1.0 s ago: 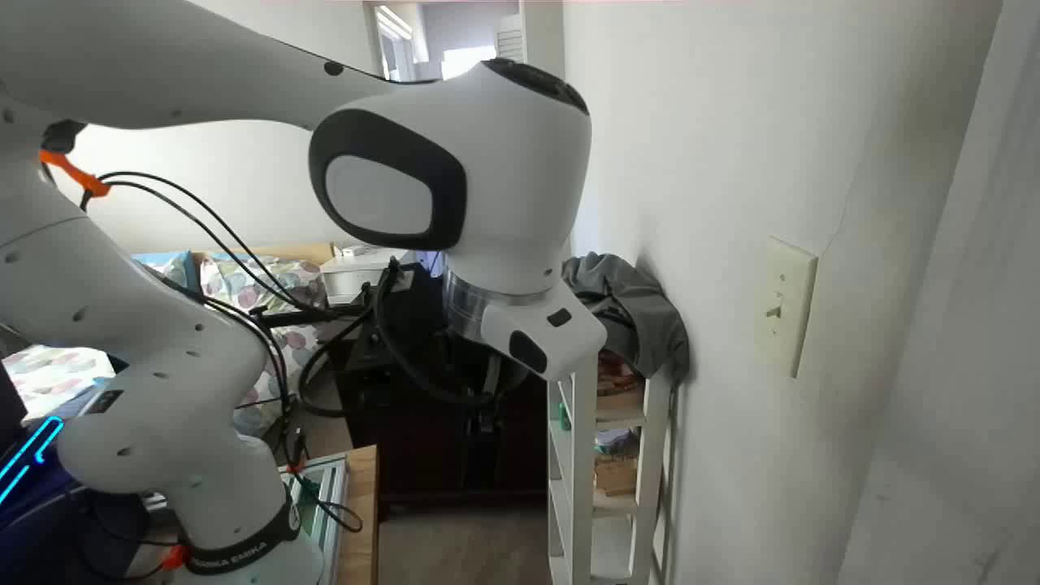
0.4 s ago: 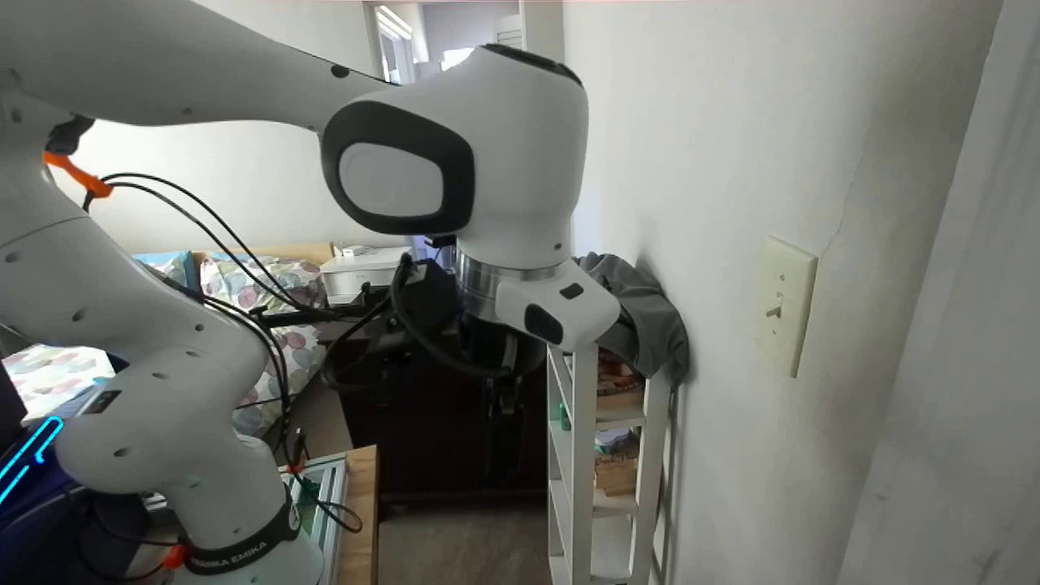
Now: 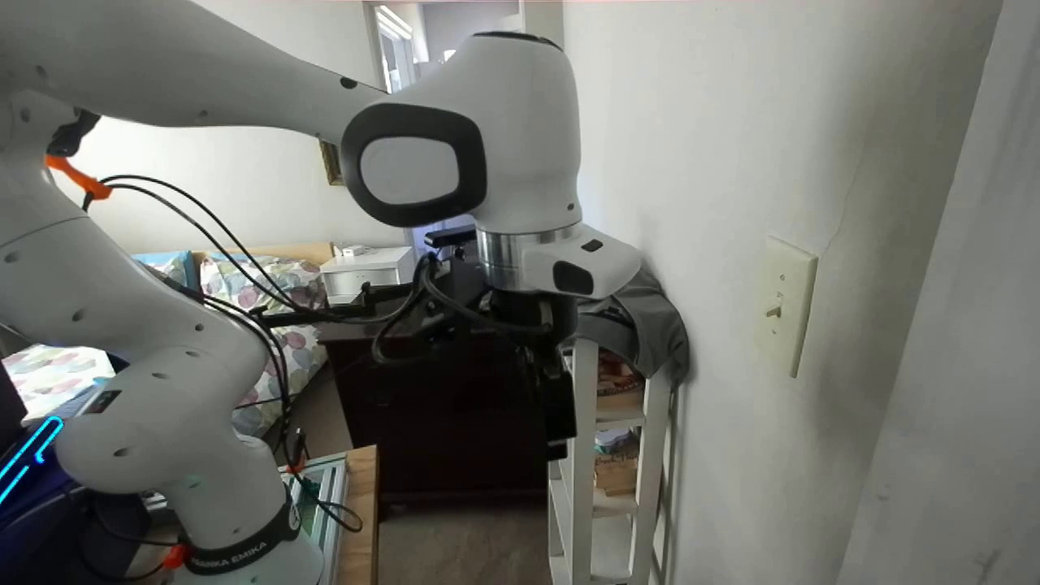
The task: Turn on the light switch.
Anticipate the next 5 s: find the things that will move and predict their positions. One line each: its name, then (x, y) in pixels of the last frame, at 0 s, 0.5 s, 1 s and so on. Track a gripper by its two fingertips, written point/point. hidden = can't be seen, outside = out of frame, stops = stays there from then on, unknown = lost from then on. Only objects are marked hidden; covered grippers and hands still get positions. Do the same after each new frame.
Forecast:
gripper: (555, 459)/(538, 404) (599, 441)/(573, 396) (631, 419)/(600, 378) (663, 385)/(628, 351) (689, 368)/(655, 334) (722, 346)/(684, 315) (727, 349)/(693, 315) (733, 349)/(698, 316) (756, 342)/(722, 313) (769, 337)/(742, 315) (776, 333)/(750, 312)

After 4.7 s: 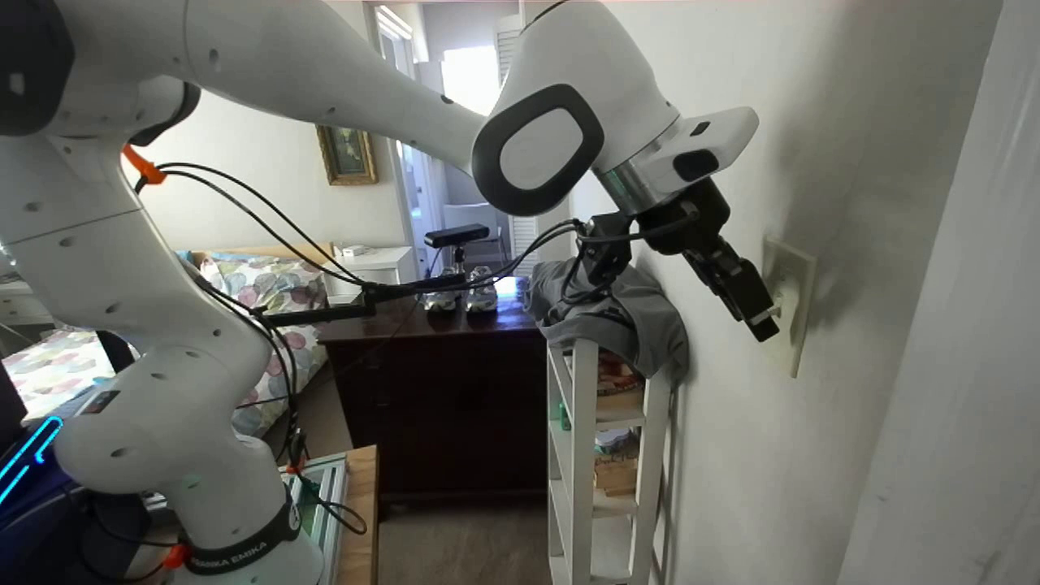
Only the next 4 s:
gripper: (769, 336)/(748, 318) (777, 329)/(752, 309) (769, 320)/(764, 316) (768, 319)/(765, 316) (770, 306)/(766, 304) (772, 252)/(757, 245) (662, 195)/(640, 186) (586, 215)/(568, 195) (583, 217)/(565, 198)

